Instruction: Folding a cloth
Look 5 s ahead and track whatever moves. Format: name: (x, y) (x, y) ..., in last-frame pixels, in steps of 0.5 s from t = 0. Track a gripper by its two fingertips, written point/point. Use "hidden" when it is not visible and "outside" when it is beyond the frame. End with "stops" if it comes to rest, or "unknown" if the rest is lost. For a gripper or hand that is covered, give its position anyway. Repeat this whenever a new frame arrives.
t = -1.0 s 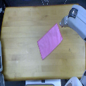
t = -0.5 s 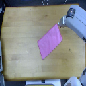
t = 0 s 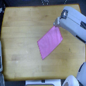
grey robot gripper: (56, 27)/(63, 27) (55, 28)/(62, 29) (55, 28)/(62, 29) (54, 28)/(61, 28) (53, 28)/(60, 29) (54, 28)/(59, 28) (55, 28)/(58, 28) (56, 28)/(58, 28) (56, 27)/(57, 28) (55, 28)/(56, 28) (52, 32)/(53, 32)

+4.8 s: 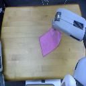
pink cloth: (50, 40) (47, 43) (44, 45) (43, 45) (42, 45) (42, 46) (40, 46) (40, 47) (40, 47) (40, 48) (40, 49)
grey robot gripper: (54, 29)/(55, 29) (47, 37)/(48, 37) (40, 39)/(41, 39) (39, 38)/(40, 39) (37, 38)/(38, 39) (37, 41)/(38, 41) (35, 43)/(36, 43) (35, 43)/(37, 43) (34, 42)/(38, 43) (33, 40)/(38, 41) (31, 38)/(39, 39)

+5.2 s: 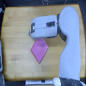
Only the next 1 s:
grey robot gripper: (31, 37)/(39, 38) (32, 29)/(40, 30) (36, 18)/(45, 19)

